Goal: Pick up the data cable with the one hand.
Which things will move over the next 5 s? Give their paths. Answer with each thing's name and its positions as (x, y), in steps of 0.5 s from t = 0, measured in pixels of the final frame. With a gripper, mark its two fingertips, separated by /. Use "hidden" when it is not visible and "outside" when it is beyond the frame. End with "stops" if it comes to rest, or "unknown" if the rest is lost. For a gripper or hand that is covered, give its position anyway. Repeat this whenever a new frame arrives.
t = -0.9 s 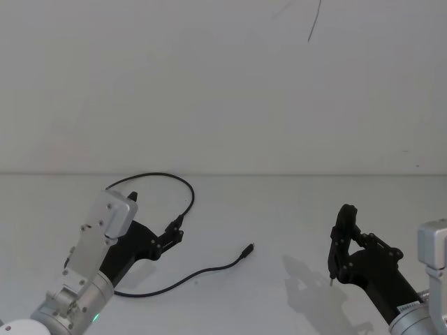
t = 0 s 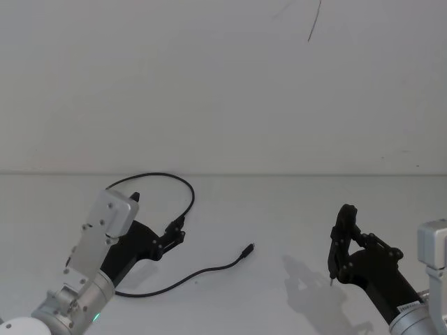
black data cable: (155, 235) (155, 235) (155, 235) (155, 235) (155, 235) (155, 235) (155, 235) (155, 235) (156, 232) (163, 227) (168, 233)
robot's left gripper: (141, 193)/(184, 217) (162, 200)/(201, 229) (185, 222)/(216, 255) (196, 249)/(220, 285) (203, 252)/(224, 289) (205, 252)/(226, 288) (205, 250)/(223, 282) (211, 256)/(220, 272) (213, 261)/(215, 264) (220, 245)/(222, 248) (222, 259)/(224, 262)

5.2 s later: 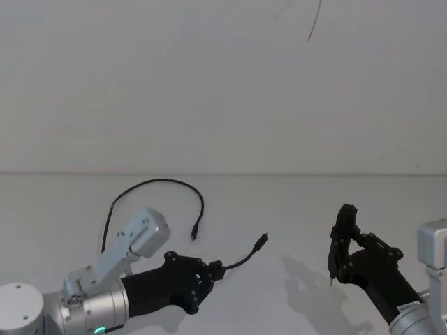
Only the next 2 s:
black voltage tester pen: (340, 241) (333, 214) (321, 195) (311, 197) (301, 200)
robot's left gripper: (224, 266)/(226, 269) (226, 274)/(228, 277) (226, 276)/(228, 279) stops
robot's right gripper: (337, 232)/(350, 229) (330, 206)/(343, 203) (319, 184)/(332, 183) (307, 183)/(318, 184) (298, 189)/(309, 190)

